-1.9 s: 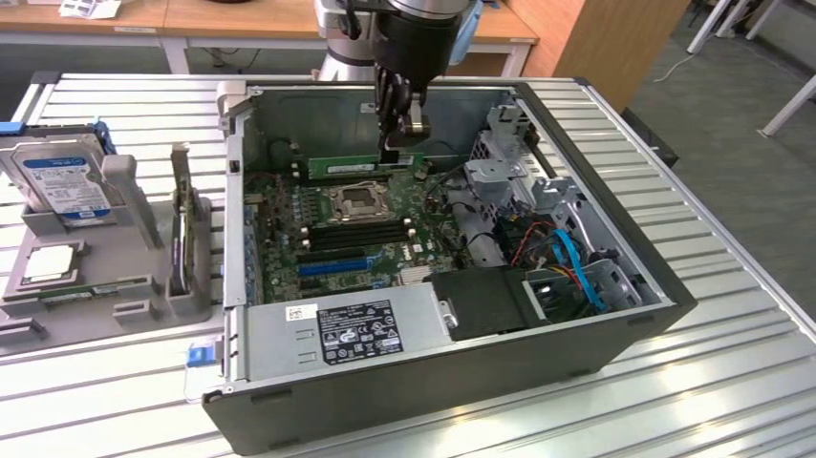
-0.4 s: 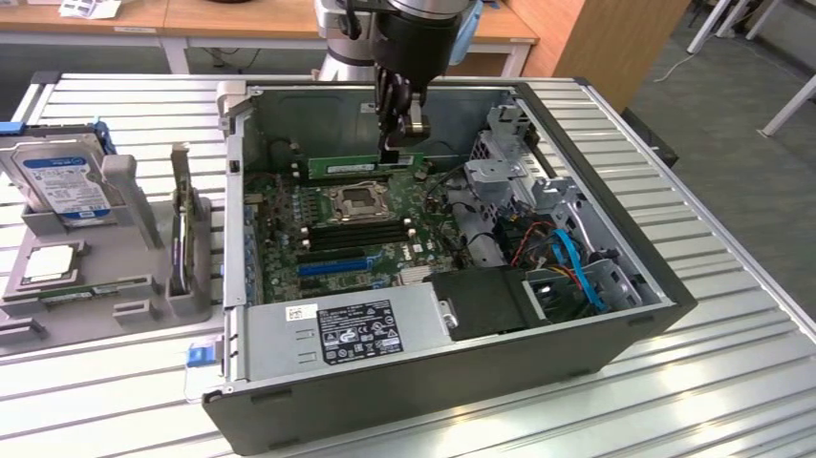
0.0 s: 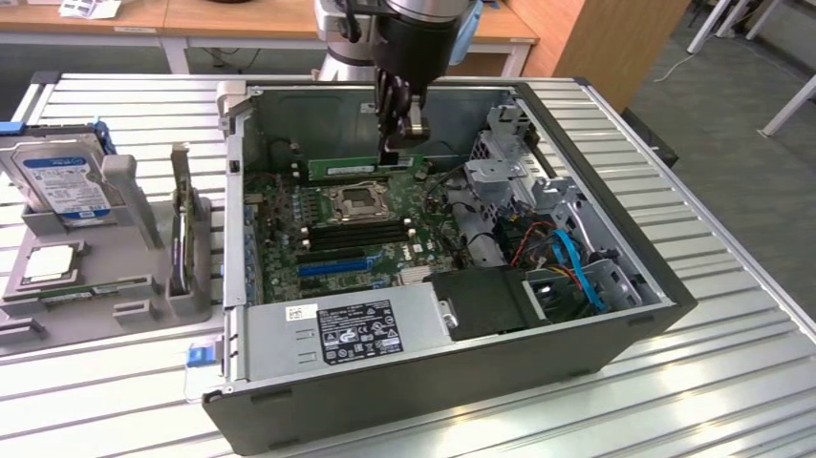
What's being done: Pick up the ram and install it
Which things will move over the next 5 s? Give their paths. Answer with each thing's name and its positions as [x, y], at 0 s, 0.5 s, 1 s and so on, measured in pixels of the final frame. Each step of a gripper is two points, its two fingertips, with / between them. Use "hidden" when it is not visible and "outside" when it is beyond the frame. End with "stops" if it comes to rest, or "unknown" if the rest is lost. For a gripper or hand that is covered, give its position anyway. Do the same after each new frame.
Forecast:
green RAM stick: [366, 167] [366, 172] [366, 178] [366, 183] [366, 188] [366, 194] [365, 199] [365, 204] [365, 209] stops
gripper: [385, 162]/[385, 163] [384, 168]/[385, 169] [384, 173]/[384, 174] [383, 179]/[383, 180] [382, 184]/[382, 185] [381, 190]/[381, 191] [380, 195]/[381, 196] [380, 200]/[380, 201] [379, 205]/[379, 206] stops

